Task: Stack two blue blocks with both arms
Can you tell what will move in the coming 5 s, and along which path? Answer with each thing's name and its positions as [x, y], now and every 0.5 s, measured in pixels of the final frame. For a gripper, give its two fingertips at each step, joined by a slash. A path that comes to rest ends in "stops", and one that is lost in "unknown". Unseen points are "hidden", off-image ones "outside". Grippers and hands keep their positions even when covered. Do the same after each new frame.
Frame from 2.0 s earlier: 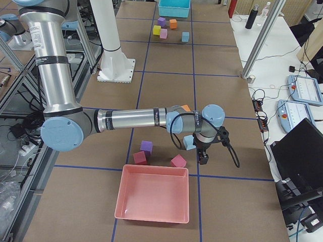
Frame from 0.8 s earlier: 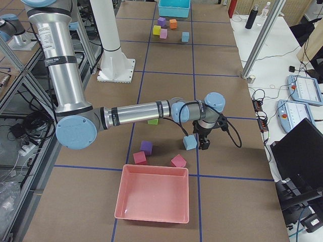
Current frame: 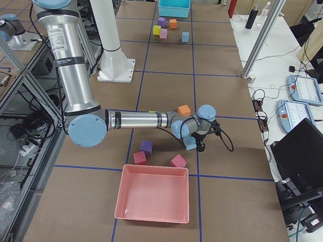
light blue block: [190, 142] [190, 142] [190, 142] [190, 142] [190, 142] [191, 130] [194, 106] [194, 85] [185, 77] [177, 69] [173, 70]
robot's left gripper: outside outside outside outside outside outside [183, 2]/[183, 5] [185, 18]/[185, 22] [185, 29]/[186, 34] [186, 33]/[186, 38] [186, 34]/[186, 39]
robot's right gripper: [193, 136]/[198, 150] [193, 132]/[198, 146] [190, 134]/[195, 147] [187, 136]/[191, 149] [187, 137]/[191, 147] [190, 131]/[193, 139] [197, 103]/[199, 111] [193, 79]/[194, 85] [185, 70]/[185, 76] [176, 66]/[176, 71] [172, 68]/[172, 73]

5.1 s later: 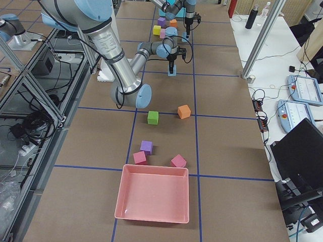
light blue block: [185, 37] [185, 37] [185, 37] [185, 37] hidden [188, 36] [184, 44] [179, 52] [174, 61] [175, 62] [176, 64]
robot's left gripper: [185, 34]/[186, 39] [185, 35]/[185, 40] [185, 36]/[185, 41] [185, 37]/[185, 41] [185, 38]/[185, 41] [188, 37]/[189, 40] [184, 44]/[185, 47] [179, 54]/[180, 58] [175, 61]/[175, 65] [175, 63]/[175, 68] [176, 63]/[177, 68]
robot's right gripper: [172, 68]/[172, 73] [173, 67]/[173, 72] [176, 68]/[175, 73] [177, 64]/[176, 72] [181, 59]/[180, 68] [191, 68]/[191, 78] [202, 91]/[204, 103] [212, 114]/[217, 127] [213, 124]/[218, 139] [211, 130]/[216, 145] [211, 131]/[215, 146]

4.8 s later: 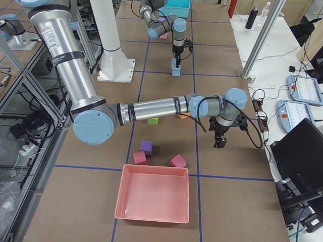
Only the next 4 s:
robot's left gripper: [176, 63]/[177, 68] [177, 63]/[177, 68] [177, 62]/[178, 67] [187, 43]/[188, 49] [194, 13]/[193, 17] outside outside outside outside
robot's right gripper: [211, 131]/[215, 146] [211, 131]/[215, 146] [211, 131]/[215, 146] [210, 132]/[214, 147] [209, 132]/[214, 148] [210, 132]/[214, 148] [211, 131]/[216, 147] [200, 139]/[204, 155] [191, 143]/[194, 160]

